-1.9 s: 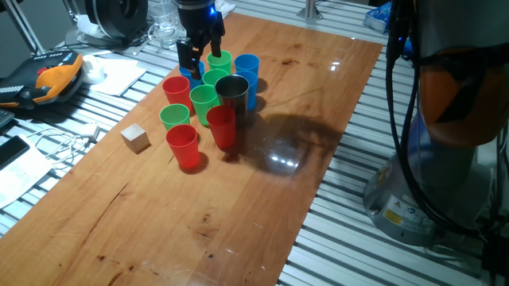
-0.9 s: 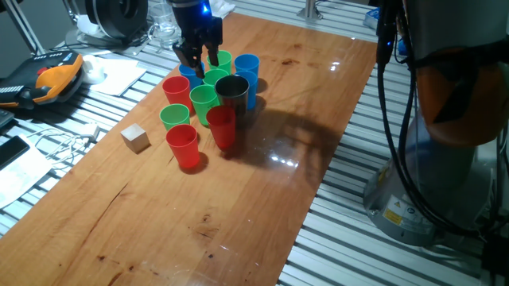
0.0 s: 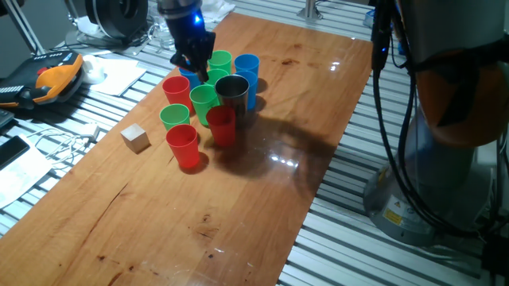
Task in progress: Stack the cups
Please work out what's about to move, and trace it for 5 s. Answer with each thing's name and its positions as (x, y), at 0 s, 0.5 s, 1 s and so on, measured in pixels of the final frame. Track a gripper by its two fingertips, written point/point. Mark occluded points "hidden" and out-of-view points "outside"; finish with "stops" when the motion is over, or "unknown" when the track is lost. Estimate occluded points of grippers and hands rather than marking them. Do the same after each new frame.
red plastic cup: (222, 126) (222, 126) (222, 126) (222, 126) (222, 126) (222, 126) (223, 125) (216, 123) (214, 116) (212, 108) (210, 102)
gripper: (203, 81)/(203, 81) (202, 93)/(205, 90) (202, 111)/(210, 105) (202, 119)/(210, 112) (203, 122)/(211, 116) (205, 126)/(213, 119) (208, 125)/(210, 124) (203, 122)/(203, 122) (196, 108)/(197, 107) (195, 98)/(196, 98) (197, 99)/(197, 98)

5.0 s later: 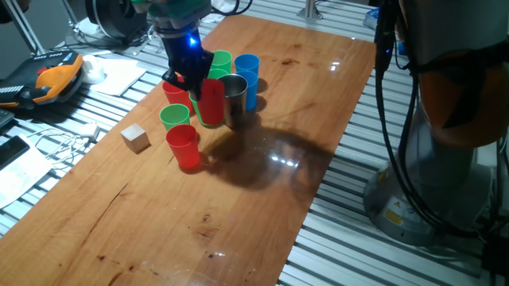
red plastic cup: (210, 102) (210, 102) (210, 102) (209, 101) (202, 104) (195, 109) (188, 113) (187, 122) (187, 132) (188, 141) (188, 141)
gripper: (197, 98)/(198, 98) (196, 98)/(197, 97) (196, 97)/(197, 97) (196, 97)/(197, 97) (194, 96)/(195, 96) (182, 95)/(183, 94) (173, 104)/(174, 103) (172, 114)/(173, 114) (172, 118)/(173, 118) (168, 126)/(177, 123) (164, 132)/(176, 128)

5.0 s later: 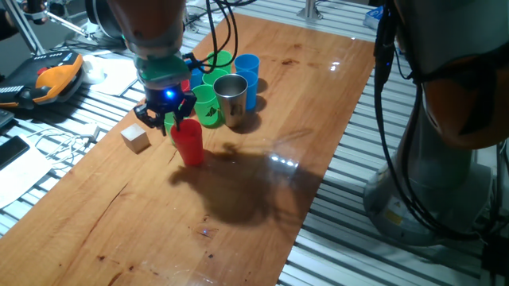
red plastic cup: (188, 141) (188, 141) (188, 141) (186, 130) (185, 112) (183, 97) (178, 97) (172, 98) (172, 101) (168, 119) (174, 120)
red plastic cup: (188, 145) (188, 145) (188, 145) (187, 134) (186, 116) (184, 101) (178, 101) (173, 102) (173, 105) (170, 122) (175, 123)
gripper: (164, 133)/(176, 129) (164, 137)/(176, 133) (170, 142)/(180, 137) (172, 132)/(173, 132) (174, 116)/(175, 115) (167, 89)/(169, 89) (159, 84)/(161, 84) (156, 94)/(157, 94) (157, 101)/(159, 100) (154, 108)/(160, 106) (147, 112)/(166, 109)

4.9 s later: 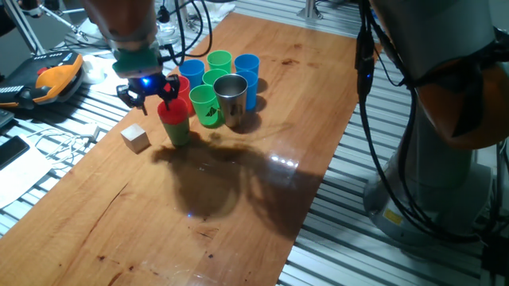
red plastic cup: (174, 120) (174, 120) (174, 120) (175, 117) (178, 105) (182, 89) (187, 73) (193, 67) (198, 77) (199, 87) (200, 97)
red plastic cup: (175, 123) (175, 123) (175, 123) (176, 120) (178, 109) (183, 92) (188, 76) (194, 70) (199, 80) (200, 90) (201, 100)
green plastic cup: (176, 126) (176, 126) (176, 126) (176, 123) (179, 112) (184, 96) (189, 80) (194, 74) (200, 84) (201, 94) (202, 103)
gripper: (148, 111)/(164, 108) (148, 119)/(167, 115) (152, 123)/(170, 118) (163, 122)/(168, 120) (163, 110)/(165, 109) (171, 90)/(173, 89) (176, 68)/(178, 67) (180, 73)/(182, 72) (186, 81)/(187, 80) (184, 85)/(187, 84) (171, 83)/(185, 77)

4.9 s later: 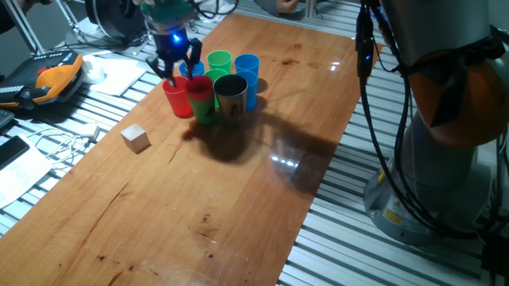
red plastic cup: (178, 97) (178, 97) (178, 97) (178, 96) (178, 95) (178, 95) (178, 95) (178, 95) (178, 95) (178, 91) (178, 73)
gripper: (172, 83)/(186, 77) (156, 84)/(174, 77) (155, 91)/(173, 85) (157, 91)/(168, 87) (157, 90)/(168, 88) (153, 87)/(169, 84) (152, 86)/(169, 82) (154, 91)/(171, 87) (163, 95)/(173, 92) (164, 87)/(165, 87) (167, 69)/(168, 68)

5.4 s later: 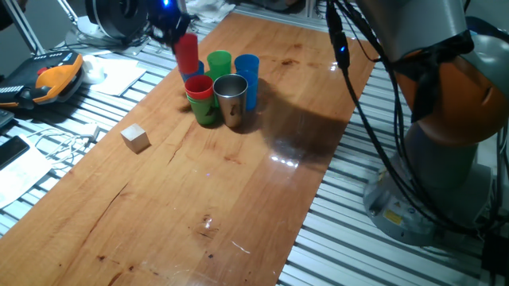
red plastic cup: (186, 53) (184, 47) (185, 46) (188, 51) (191, 64) (192, 75) (192, 75) (192, 73) (191, 70) (190, 66) (192, 57)
blue plastic cup: (193, 79) (193, 79) (193, 79) (193, 79) (193, 79) (193, 79) (193, 79) (193, 77) (192, 74) (191, 70) (192, 61)
gripper: (174, 51)/(174, 51) (172, 40)/(173, 40) (173, 48)/(174, 48) (177, 53)/(177, 52) (179, 57)/(179, 57) (172, 63)/(180, 59) (168, 69)/(183, 62) (172, 74)/(186, 68) (179, 76)/(185, 73) (178, 69)/(179, 68) (179, 58)/(180, 57)

